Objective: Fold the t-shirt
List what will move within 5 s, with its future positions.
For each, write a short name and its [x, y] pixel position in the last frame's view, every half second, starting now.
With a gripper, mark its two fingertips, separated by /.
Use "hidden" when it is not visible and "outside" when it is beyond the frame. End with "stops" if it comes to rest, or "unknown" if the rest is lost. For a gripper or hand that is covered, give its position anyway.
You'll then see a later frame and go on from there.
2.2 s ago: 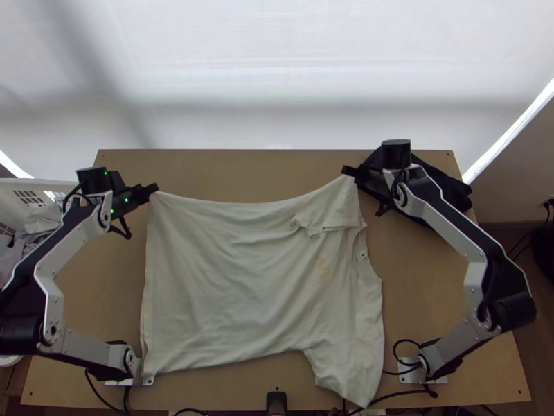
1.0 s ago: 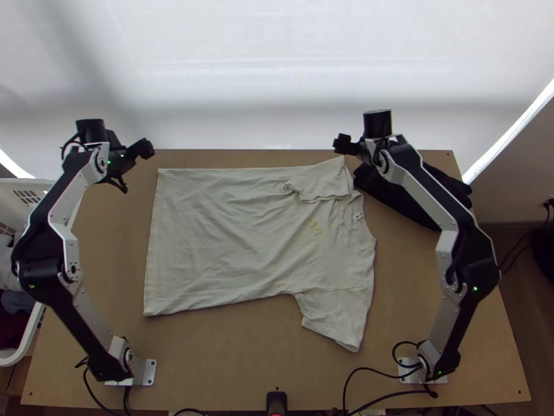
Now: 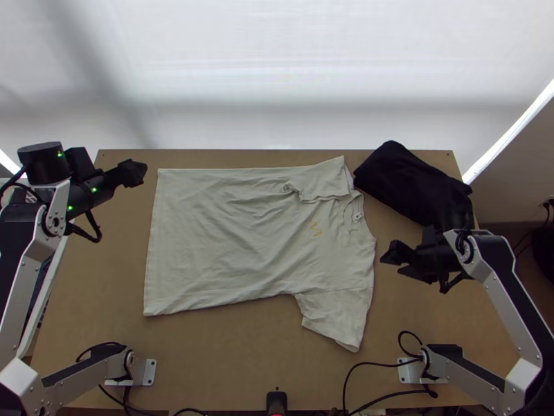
beige t-shirt: [263, 238] [263, 238] [263, 238] [263, 238] [263, 238] [263, 238] [264, 238] [263, 229] [260, 214] [258, 199] [251, 156]
robot's left gripper: [134, 169]/[134, 169] [133, 180]/[133, 180] [130, 185]/[130, 185] [123, 272]/[123, 272] [131, 311]/[131, 311] [144, 313]/[144, 313] [151, 307]/[151, 307] [157, 288]/[157, 288] [147, 253]/[147, 253] [88, 208]/[125, 200] [50, 136]/[89, 124]
robot's right gripper: [388, 264]/[388, 264] [380, 283]/[380, 283] [371, 288]/[371, 288] [366, 286]/[366, 286] [367, 282]/[367, 282] [353, 279]/[379, 285] [354, 277]/[379, 281] [360, 270]/[387, 274] [368, 247]/[397, 249] [385, 190]/[409, 192] [395, 109]/[433, 113]

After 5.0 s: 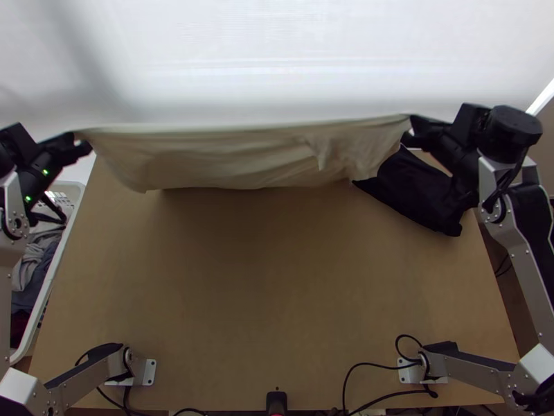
beige t-shirt: [251, 156] [255, 117] [273, 221] [260, 295] [260, 299] [259, 283] [258, 266] [258, 253] [258, 255] [258, 261] [258, 267]
robot's left gripper: [50, 136]/[89, 124] outside outside outside [92, 224]/[97, 222] [110, 207]/[138, 195] [125, 193]/[151, 180] [130, 182]/[151, 171] [130, 190]/[156, 177] [125, 204]/[152, 191] [131, 230]/[158, 218]
robot's right gripper: [395, 109]/[433, 113] [484, 22]/[531, 32] outside [500, 194]/[530, 187] [388, 212]/[422, 208] [375, 191]/[383, 193] [352, 172]/[379, 181] [356, 168]/[364, 171] [358, 175]/[366, 178] [352, 188]/[381, 197] [351, 204]/[381, 212]

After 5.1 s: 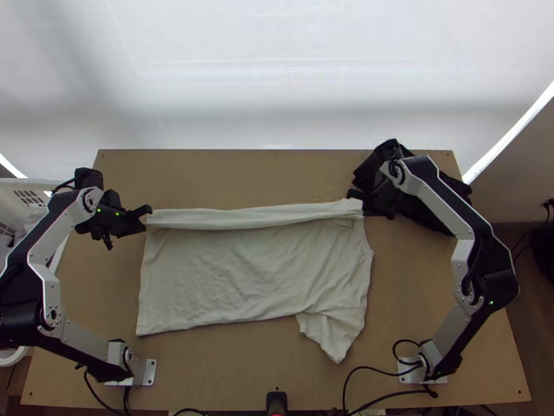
beige t-shirt: [258, 268] [258, 269] [258, 269] [258, 269] [258, 269] [258, 269] [258, 269] [258, 269] [259, 269] [261, 264] [264, 253]
robot's left gripper: [131, 235]/[157, 222] [142, 232]/[142, 232] [129, 229]/[129, 229] [131, 233]/[131, 233] [132, 237]/[132, 237] [131, 284]/[131, 284] [134, 327]/[134, 327] [138, 333]/[138, 333] [141, 328]/[141, 328] [142, 302]/[142, 302] [142, 270]/[142, 270]
robot's right gripper: [354, 210]/[376, 216] [369, 218]/[369, 218] [382, 266]/[382, 266] [367, 316]/[367, 316] [359, 310]/[359, 310] [360, 311]/[360, 311] [360, 310]/[360, 310] [359, 310]/[359, 310] [360, 308]/[360, 308] [364, 298]/[364, 298] [361, 265]/[361, 265]

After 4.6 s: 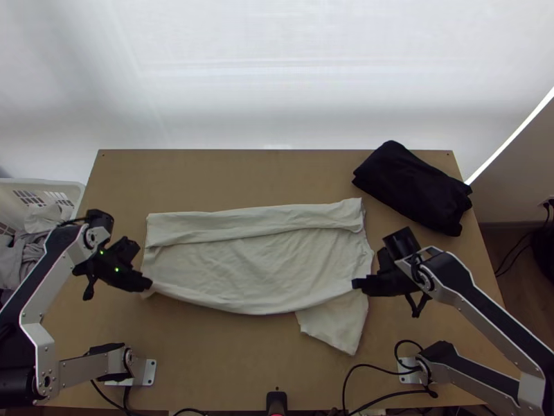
beige t-shirt: [261, 263] [264, 250] [260, 235] [260, 231] [260, 231] [260, 231] [260, 231] [260, 231] [260, 231] [244, 231] [221, 228]
robot's left gripper: [142, 290]/[142, 290] [142, 265]/[142, 265] [150, 233]/[150, 233] [153, 216]/[153, 216] [152, 223]/[152, 223] [148, 207]/[148, 207] [150, 226]/[150, 226] [149, 229]/[149, 229] [164, 228]/[164, 228] [170, 229]/[170, 229] [114, 225]/[114, 225]
robot's right gripper: [362, 289]/[362, 289] [362, 259]/[362, 259] [356, 201]/[356, 201] [353, 194]/[353, 194] [355, 194]/[355, 194] [368, 186]/[368, 186] [369, 173]/[369, 173] [370, 167]/[370, 167] [374, 157]/[374, 157] [379, 157]/[379, 157] [382, 158]/[382, 158]

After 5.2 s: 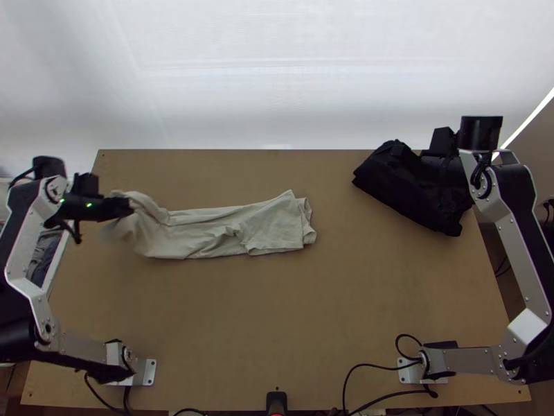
beige t-shirt: [212, 226] [239, 223] [251, 222] [259, 223] [262, 224] [263, 226] [263, 226] [262, 226] [259, 224] [278, 206] [330, 168]
robot's left gripper: [135, 209]/[135, 209] [208, 197]/[208, 197] [239, 196]/[239, 196] [271, 202]/[271, 202] [287, 189]/[287, 189] [243, 154]/[243, 154] [203, 138]/[203, 138] [194, 138]/[194, 138] [178, 134]/[178, 134] stops
robot's right gripper: [381, 160]/[381, 160] [381, 162]/[381, 162] [382, 164]/[382, 164] [382, 167]/[382, 167] [370, 180]/[370, 180] [337, 204]/[337, 204] [312, 222]/[312, 222] [301, 223]/[301, 223] [272, 224]/[272, 224] [299, 183]/[299, 183] [364, 120]/[364, 120]

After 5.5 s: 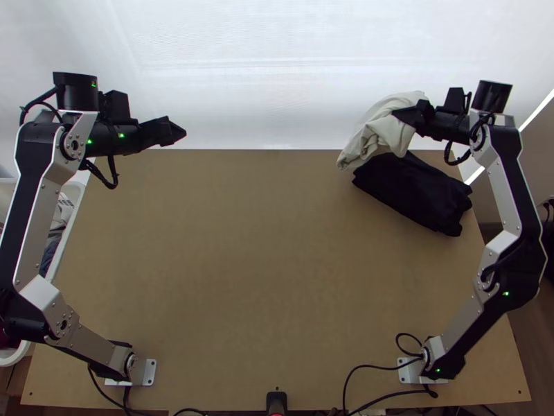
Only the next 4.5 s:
beige t-shirt: [383, 130] [392, 133] [399, 146] [408, 159] [413, 169] [414, 178] stops
robot's left gripper: [174, 135]/[174, 135] [174, 134]/[174, 134] [174, 134]/[174, 134] [175, 133]/[175, 133] [176, 134]/[176, 134] [172, 133]/[172, 133] [127, 104]/[127, 104] [45, 120]/[45, 120] [40, 185]/[40, 185] [89, 223]/[89, 223]
robot's right gripper: [394, 110]/[394, 110] [407, 113]/[407, 113] [420, 133]/[420, 133] [432, 151]/[432, 151] [461, 171]/[461, 171] [504, 154]/[504, 154] [449, 150]/[449, 150] [504, 129]/[504, 129] [489, 184]/[489, 184] [430, 223]/[430, 223]

